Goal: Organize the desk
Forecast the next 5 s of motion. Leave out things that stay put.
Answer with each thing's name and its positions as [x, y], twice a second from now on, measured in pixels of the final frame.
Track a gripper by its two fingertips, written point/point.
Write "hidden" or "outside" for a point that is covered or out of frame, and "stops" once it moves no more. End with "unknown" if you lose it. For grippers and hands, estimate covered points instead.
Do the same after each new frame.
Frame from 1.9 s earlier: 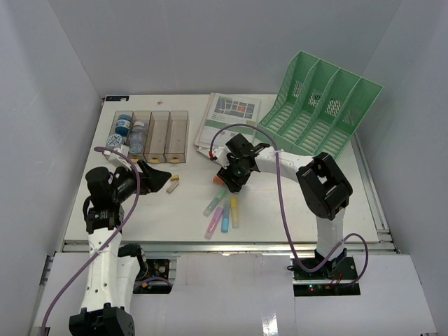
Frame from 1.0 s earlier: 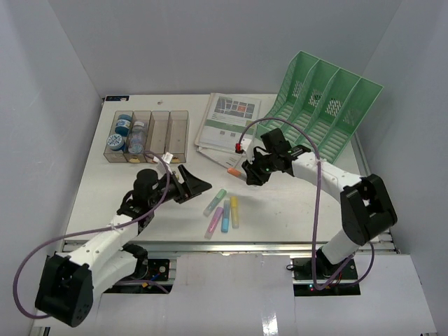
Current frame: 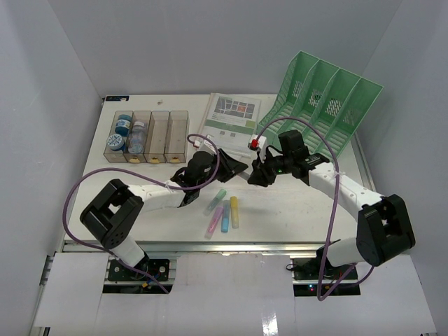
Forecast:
orange highlighter: [244, 175] [188, 150] [154, 118] hidden hidden [153, 143] [153, 143] [153, 143] [153, 143] hidden [153, 143]
pink highlighter: [214, 223] [214, 223] [214, 223] [214, 223] [214, 223] [214, 222] [215, 222] [214, 221] [216, 208] [180, 158] [164, 138]
robot's left gripper: [243, 167]/[246, 165] [195, 149]/[199, 147] [148, 115]/[153, 113] [143, 130]/[163, 125] [163, 138]/[181, 133] [204, 199]/[218, 202] [206, 217]/[220, 222] [208, 220]/[217, 223] [212, 216]/[219, 219] [181, 161]/[187, 161] [159, 136]/[165, 135]
robot's right gripper: [248, 182]/[250, 176] [258, 181]/[263, 163] [260, 183]/[266, 164] [263, 182]/[270, 164] [273, 190]/[281, 173] [284, 198]/[293, 180] [286, 196]/[296, 178] [286, 196]/[296, 178] [286, 196]/[295, 178] [285, 197]/[294, 178] [284, 199]/[292, 180]

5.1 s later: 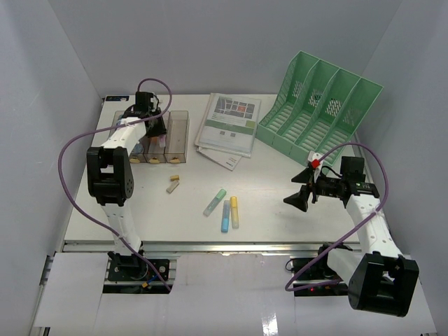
yellow highlighter: [234, 212] [234, 212] [234, 212] [237, 210] [245, 202] [257, 192] [263, 187] [267, 185] [248, 171] [210, 148] [173, 124]
robot's left gripper: [157, 134]/[164, 132] [157, 138]/[174, 133] [167, 182]/[183, 179] [169, 190]/[183, 188] [177, 197]/[188, 191] [204, 198]/[215, 191] [243, 175]/[254, 167] [257, 175]/[267, 169] [264, 175]/[268, 173] [254, 172]/[258, 171] [168, 117]/[173, 114]
robot's right gripper: [283, 199]/[291, 180] [257, 208]/[262, 189] [232, 223]/[242, 206] [227, 215]/[238, 202] [238, 200]/[242, 196] [254, 189]/[257, 185] [260, 185]/[262, 181] [260, 182]/[262, 178] [262, 181]/[265, 177] [263, 184]/[272, 170] [269, 181]/[278, 164]

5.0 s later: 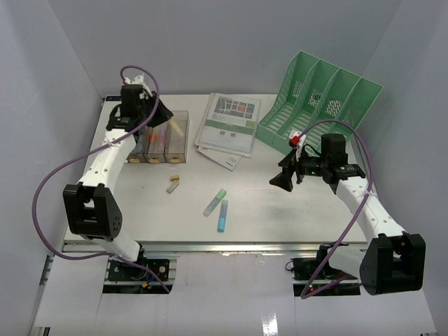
yellow highlighter: [173, 124] [167, 131] [160, 140] stops
green highlighter: [215, 202] [215, 202] [215, 202] [215, 202] hidden hidden hidden hidden [158, 132] stops
robot's left gripper: [168, 117]/[172, 114] [149, 128]/[154, 126] [154, 136]/[173, 131] [209, 188]/[222, 193] [202, 201]/[215, 208] [208, 200]/[215, 205] [203, 180]/[209, 183] [151, 125]/[157, 124] [146, 134]/[165, 131] [151, 153]/[170, 150] [158, 178]/[176, 176]
robot's right gripper: [269, 181]/[278, 164] [270, 181]/[279, 165] [271, 182]/[280, 166] [274, 187]/[282, 171] [278, 188]/[285, 171] [278, 188]/[285, 171] [278, 189]/[285, 173] [278, 189]/[284, 173] [276, 190]/[283, 174] [254, 227]/[238, 209] [238, 224]/[216, 213]

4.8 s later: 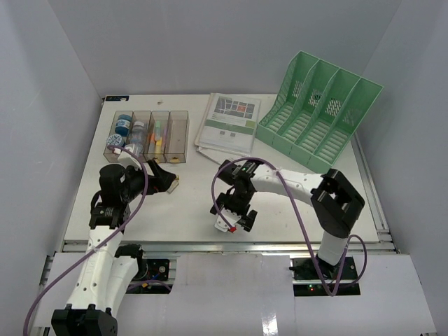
blue highlighter: hidden [223, 216] [226, 211] [226, 195] [221, 174] [220, 163] [217, 164] [175, 143] [158, 135] [161, 139] [162, 139]
robot's left gripper: [156, 177]/[174, 174] [159, 177]/[176, 176] [172, 189]/[184, 186] [181, 188]/[185, 180] [205, 167]/[211, 157] [209, 159]/[217, 151] [215, 154]/[218, 152] [172, 134]/[177, 133] [151, 131]/[156, 130] [146, 134]/[167, 132] [162, 168]/[181, 163]
robot's right gripper: [242, 225]/[220, 214] [232, 219]/[217, 211] [230, 219]/[225, 216] [228, 196]/[228, 191] [217, 172]/[220, 168] [214, 163]/[217, 159] [215, 167]/[224, 154] [256, 196]/[257, 174] [266, 197]/[267, 172] [267, 196]/[269, 171] [270, 193]/[273, 170]

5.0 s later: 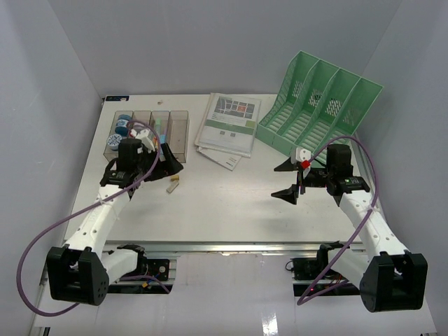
robot's left gripper: [163, 171]/[182, 166] [167, 182]/[186, 176] [166, 180]/[182, 176] [171, 177]/[180, 174] [176, 164]/[183, 162] [171, 133]/[179, 131] [165, 138]/[184, 135] [168, 176]/[186, 180] [152, 160]/[175, 165] [130, 166]/[155, 165] [112, 170]/[138, 165]
robot's right gripper: [271, 193]/[274, 170] [275, 189]/[280, 167] [275, 190]/[280, 167] [275, 190]/[280, 167] [275, 190]/[280, 167] [275, 190]/[280, 167] [278, 189]/[283, 168] [278, 189]/[283, 168] [258, 216]/[251, 192] [204, 192]/[191, 174] [176, 198]/[170, 180]

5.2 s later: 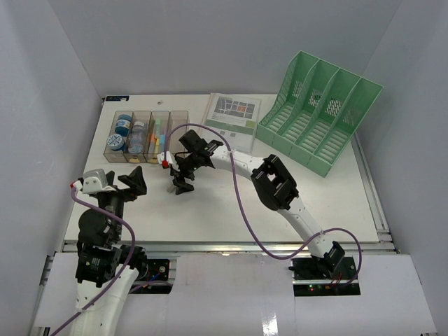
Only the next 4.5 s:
beige eraser: [172, 187] [174, 189] [175, 191] [175, 191] [179, 192] [186, 193] [189, 189] [187, 193] [179, 180] [171, 136]
robot's left gripper: [112, 170]/[138, 165] [125, 168]/[149, 164] [153, 183]/[167, 178] [151, 188]/[164, 181] [147, 193]/[160, 184] [165, 200]/[172, 187] [177, 195]/[182, 183] [185, 191]/[186, 189] [176, 176]/[178, 175] [169, 132]/[172, 131]
robot's right gripper: [176, 194]/[171, 176] [178, 193]/[176, 183] [195, 205]/[193, 197] [181, 202]/[183, 185] [178, 194]/[179, 190] [194, 194]/[194, 190] [193, 193]/[193, 189] [190, 196]/[190, 192] [216, 193]/[216, 170] [261, 198]/[264, 175]

